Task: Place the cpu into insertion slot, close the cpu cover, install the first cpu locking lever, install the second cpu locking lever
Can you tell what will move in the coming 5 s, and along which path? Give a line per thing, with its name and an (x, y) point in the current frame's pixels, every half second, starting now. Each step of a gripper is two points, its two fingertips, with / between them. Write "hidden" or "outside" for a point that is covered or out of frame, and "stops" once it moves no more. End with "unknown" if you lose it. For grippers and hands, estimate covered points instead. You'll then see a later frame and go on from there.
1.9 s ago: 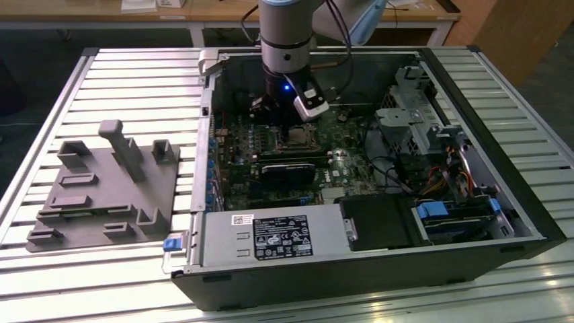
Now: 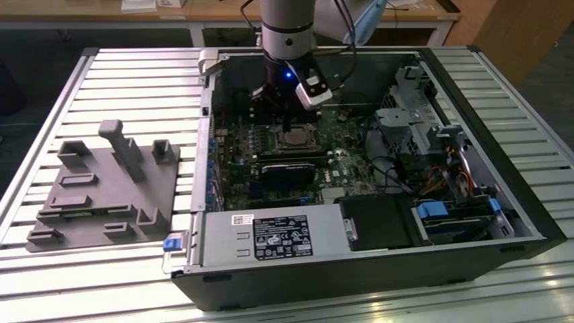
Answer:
gripper: (289, 133)/(288, 133) (290, 133)/(290, 133) (296, 133)/(296, 133) (299, 133)/(299, 133) (300, 133)/(300, 133) (300, 133)/(300, 133) (301, 129)/(300, 129) stops

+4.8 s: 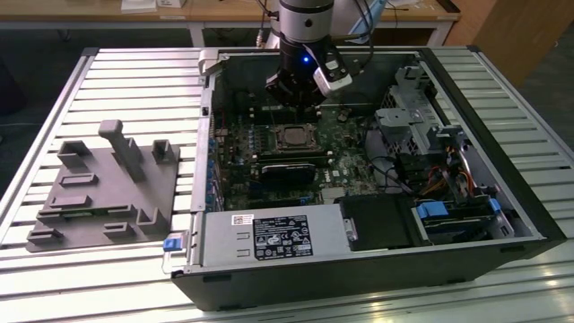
gripper: (301, 125)/(301, 125) (301, 125)/(301, 125) (297, 125)/(296, 125) (290, 125)/(289, 125) (282, 126)/(282, 126) (276, 126)/(275, 126) (271, 125)/(270, 125) (267, 122)/(266, 122) (264, 118)/(264, 118) (263, 112)/(263, 112) (262, 111)/(262, 111)

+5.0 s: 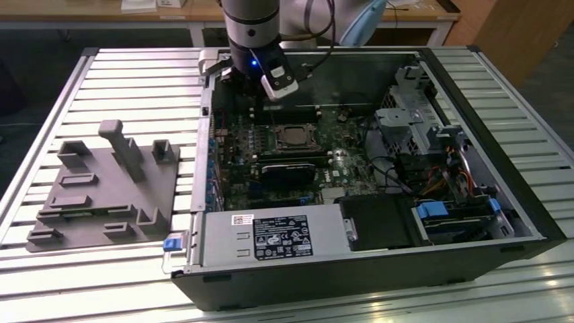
metal cpu locking lever: (272, 114) (276, 115) (280, 116) (285, 117) (289, 118) stops
gripper: (262, 111)/(262, 111) (264, 111)/(264, 111) (270, 111)/(270, 111) (277, 110)/(277, 110) (282, 110)/(282, 110) (282, 110)/(281, 110) (282, 111)/(282, 111) (285, 113)/(285, 113) (287, 114)/(287, 115) (289, 116)/(288, 116) (291, 118)/(291, 118)

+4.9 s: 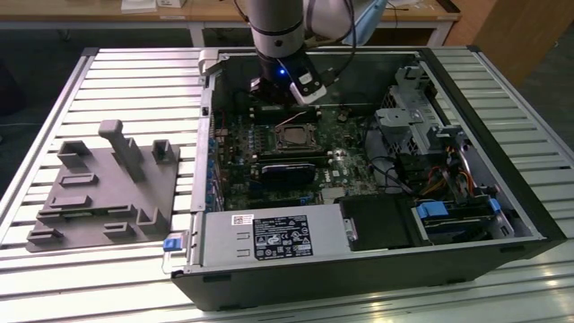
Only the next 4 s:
gripper: (290, 117)/(290, 117) (296, 118)/(295, 118) (299, 118)/(298, 118) (299, 118)/(298, 118) (300, 119)/(300, 119) (302, 119)/(302, 119) stops

